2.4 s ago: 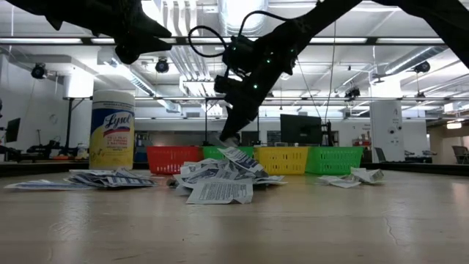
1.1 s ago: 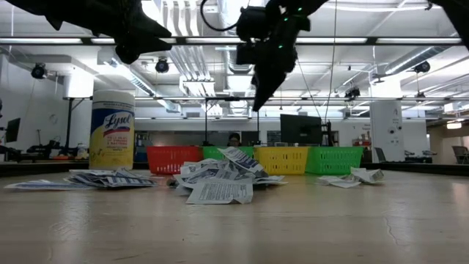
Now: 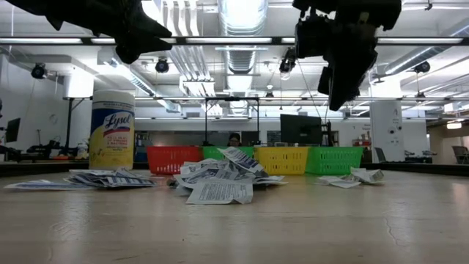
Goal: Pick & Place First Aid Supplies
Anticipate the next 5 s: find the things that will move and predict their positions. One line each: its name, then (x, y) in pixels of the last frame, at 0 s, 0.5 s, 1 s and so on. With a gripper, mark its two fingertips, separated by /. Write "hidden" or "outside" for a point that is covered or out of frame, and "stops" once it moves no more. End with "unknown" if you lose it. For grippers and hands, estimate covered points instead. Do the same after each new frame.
white first aid packet: (344, 183) (344, 183) (344, 183) (344, 183) (344, 183) (344, 183) (341, 180) (315, 143) (283, 97) (251, 50) (243, 32)
robot's right gripper: (336, 107)/(336, 108) (350, 126)/(350, 128) (346, 136)/(352, 144) (339, 141)/(348, 148) (336, 146)/(346, 153) (351, 191)/(360, 194) (356, 195)/(359, 195) (358, 186)/(358, 186) (353, 166)/(353, 166) (263, 68)/(263, 68) outside

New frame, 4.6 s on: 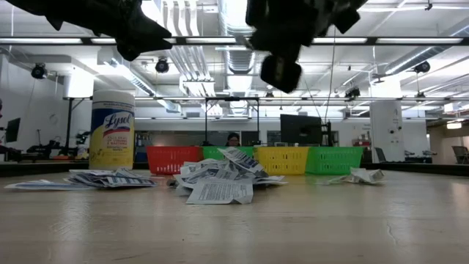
white first aid packet: (245, 41) (243, 30) (240, 18) (239, 97) (239, 127) hidden hidden hidden hidden hidden hidden
robot's right gripper: (249, 41)/(249, 42) outside outside (244, 96)/(244, 97) (237, 129)/(237, 129) (234, 150)/(234, 150) (230, 151)/(231, 151) (231, 151)/(234, 153) (253, 129)/(254, 132) (275, 87)/(274, 90) (308, 111)/(305, 115)

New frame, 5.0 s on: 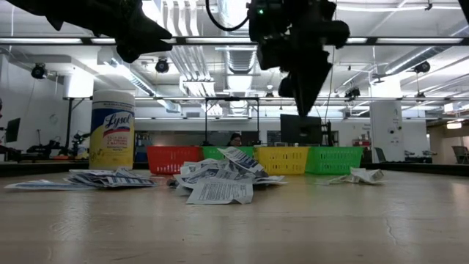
white first aid packet: (330, 180) (330, 180) (330, 180) (328, 180) (324, 177) (320, 175) (314, 176) stops
robot's right gripper: (308, 111)/(305, 115) (336, 145)/(330, 148) (334, 147)/(320, 152) (344, 165)/(327, 169) (343, 190)/(326, 190) (327, 185)/(322, 184) (303, 158)/(303, 158) (299, 151)/(299, 151) (310, 156)/(304, 157) (315, 179)/(304, 177) (327, 190)/(317, 187)

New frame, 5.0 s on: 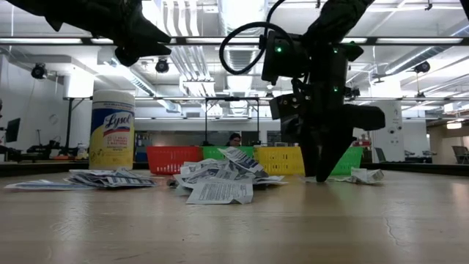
white first aid packet: (314, 178) (292, 158) (270, 138) (258, 50) (252, 48) (238, 115) (233, 136) (230, 148) hidden hidden hidden
robot's right gripper: (327, 190)/(317, 187) (314, 183)/(314, 183) (276, 148)/(276, 148) (255, 22)/(255, 22) (249, 27)/(249, 27) (239, 108)/(239, 108) (235, 137)/(235, 137) (229, 153)/(229, 153) (225, 151)/(226, 152) (254, 122)/(253, 125) (306, 112)/(303, 116)

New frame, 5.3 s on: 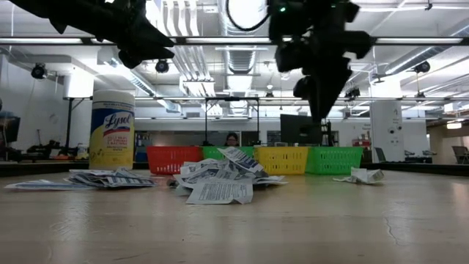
white first aid packet: (361, 175) (361, 175) (361, 175) (361, 175) (361, 175) (361, 175) (361, 175) (360, 175) (347, 160) (301, 110) hidden
robot's right gripper: (323, 117)/(318, 122) (363, 156)/(355, 158) (361, 168)/(353, 169) (360, 168)/(352, 170) (364, 171)/(356, 173) (364, 169)/(357, 172) (361, 170)/(358, 171) (360, 171)/(359, 171) (356, 161)/(356, 161) (307, 111)/(307, 111) (253, 34)/(253, 34)

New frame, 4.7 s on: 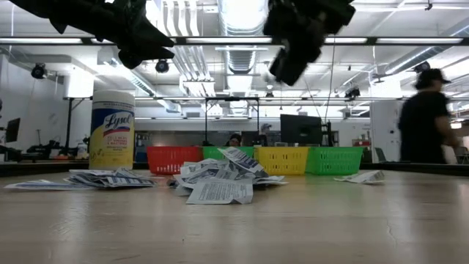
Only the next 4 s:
white first aid packet: (267, 75) hidden (229, 86) (230, 114) (230, 143) hidden hidden hidden hidden
robot's right gripper: (276, 78)/(276, 78) (253, 6)/(253, 6) (236, 63)/(236, 63) (236, 123)/(236, 123) (236, 142)/(236, 142) (232, 146)/(232, 146) (232, 144)/(233, 145) (261, 107)/(260, 112) (328, 71)/(321, 81)

